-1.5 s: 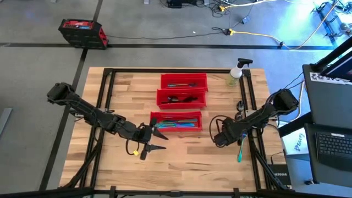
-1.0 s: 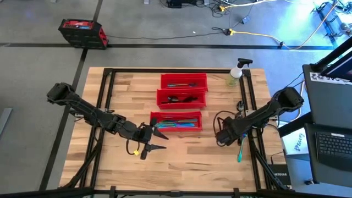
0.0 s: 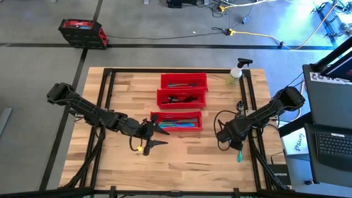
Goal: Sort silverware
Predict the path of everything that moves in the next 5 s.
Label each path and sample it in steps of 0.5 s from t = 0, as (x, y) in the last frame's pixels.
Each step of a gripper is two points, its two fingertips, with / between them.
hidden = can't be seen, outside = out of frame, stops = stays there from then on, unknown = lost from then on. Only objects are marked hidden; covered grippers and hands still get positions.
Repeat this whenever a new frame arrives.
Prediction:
dark metal spoon: (239, 129) (236, 129) (233, 128) (228, 128) (225, 126) (223, 126) (223, 125) (221, 124) (219, 123) hidden hidden
robot's left gripper: (169, 135)/(168, 142) (169, 134)/(168, 142) (169, 134)/(168, 142) (169, 134)/(168, 142) (168, 134)/(167, 142) (168, 134)/(167, 141) (168, 133)/(167, 140) (168, 132)/(168, 139) (169, 129)/(169, 135) (171, 118)/(173, 121) (176, 118)/(179, 122)
robot's right gripper: (243, 135)/(243, 135) (241, 137)/(241, 137) (234, 137)/(234, 137) (218, 136)/(218, 136) (225, 123)/(225, 123) (224, 125)/(222, 123) (228, 124)/(225, 121) (227, 122)/(227, 122) (224, 125)/(224, 125) (211, 118)/(211, 118) (205, 116)/(205, 116)

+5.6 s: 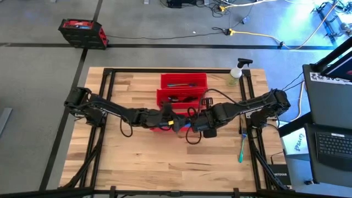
dark metal spoon: hidden hidden hidden hidden hidden (190, 108) (187, 105) (183, 101) stops
robot's left gripper: (186, 116)/(190, 120) (190, 116)/(194, 120) (190, 115)/(193, 118) (191, 114)/(192, 115) (191, 115)/(191, 115) (192, 111)/(192, 111) (188, 101)/(188, 101) (181, 101)/(181, 101) (178, 102)/(178, 102) (175, 97)/(175, 97) (176, 101)/(176, 101)
robot's right gripper: (203, 116)/(203, 116) (203, 114)/(203, 114) (203, 114)/(203, 114) (203, 114)/(203, 114) (203, 114)/(203, 114) (198, 117)/(198, 110) (208, 109)/(213, 97) (215, 109)/(223, 100) (216, 111)/(224, 103) stops

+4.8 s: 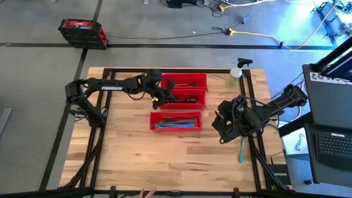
robot's left gripper: (176, 100)/(176, 100) (177, 98)/(177, 98) (177, 95)/(177, 96) (177, 97)/(176, 98) (177, 92)/(176, 95) (178, 90)/(177, 94) (183, 114)/(181, 118) (182, 140)/(179, 144) (182, 145)/(180, 148) (182, 146)/(180, 149) (181, 149)/(179, 152)
robot's right gripper: (216, 111)/(223, 103) (216, 113)/(224, 105) (216, 113)/(224, 105) (216, 113)/(224, 105) (216, 114)/(224, 105) (219, 116)/(227, 108) (229, 122)/(234, 115) (241, 134)/(244, 128) (241, 148)/(243, 142) (243, 156)/(246, 150) (238, 159)/(242, 154)

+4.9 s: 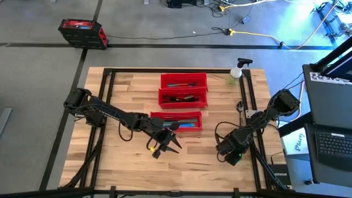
iridescent teal fork: (242, 147) (236, 146) (230, 145) (224, 144) (220, 143) (218, 143) (217, 144) (217, 144) (217, 145) (217, 148) (213, 135)
large dark spoon: (240, 117) (237, 116) (234, 114) (231, 113) stops
robot's left gripper: (181, 148)/(179, 152) (182, 147)/(179, 151) (182, 147)/(180, 151) (182, 145)/(180, 149) (183, 144)/(181, 148) (186, 138)/(184, 142) (185, 141)/(183, 145) (184, 143)/(182, 147) (183, 144)/(181, 148) (183, 143)/(182, 148) (186, 142)/(185, 146)
robot's right gripper: (239, 159)/(243, 154) (232, 160)/(236, 156) (231, 159)/(235, 155) (231, 157)/(233, 156) (230, 157)/(231, 156) (227, 156)/(227, 156) (223, 151)/(224, 150) (213, 144)/(219, 140) (213, 142)/(215, 140) (212, 147)/(212, 147) (210, 134)/(210, 134)

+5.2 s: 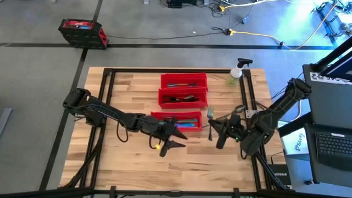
iridescent teal fork: (210, 124) (198, 114) (195, 109) (194, 108) (194, 108) (194, 108) (195, 96) (196, 81) (196, 70) (192, 76) (188, 82)
robot's left gripper: (187, 140)/(185, 146) (190, 122)/(191, 131) (191, 119)/(191, 128) (191, 119)/(191, 127) (191, 121)/(191, 124) (191, 124)/(191, 124) (192, 117)/(192, 117) (191, 99)/(191, 99) (185, 78)/(185, 78) (174, 72)/(174, 72) (171, 80)/(171, 80)
robot's right gripper: (209, 121)/(209, 121) (197, 113)/(197, 113) (191, 107)/(191, 107) (192, 107)/(192, 107) (192, 107)/(192, 107) (192, 107)/(192, 107) (195, 109)/(197, 100) (209, 109)/(214, 100) (209, 123)/(212, 113) stops

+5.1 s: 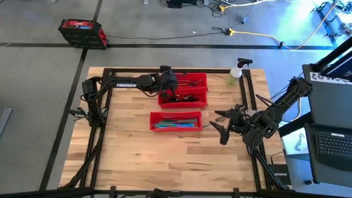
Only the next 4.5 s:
robot's left gripper: (171, 80)/(171, 80) (172, 75)/(172, 80) (184, 82)/(186, 89) (186, 104)/(186, 112) (186, 105)/(187, 113) (186, 105)/(187, 113) (185, 105)/(186, 113) (184, 105)/(185, 113) (184, 104)/(185, 112) (186, 103)/(187, 111)
robot's right gripper: (210, 122)/(214, 112) (210, 123)/(214, 114) (210, 120)/(214, 112) (221, 120)/(221, 111) (223, 122)/(221, 116) (225, 123)/(224, 117) (221, 123)/(220, 117) (221, 121)/(221, 119) (222, 122)/(222, 122) (224, 118)/(224, 118)

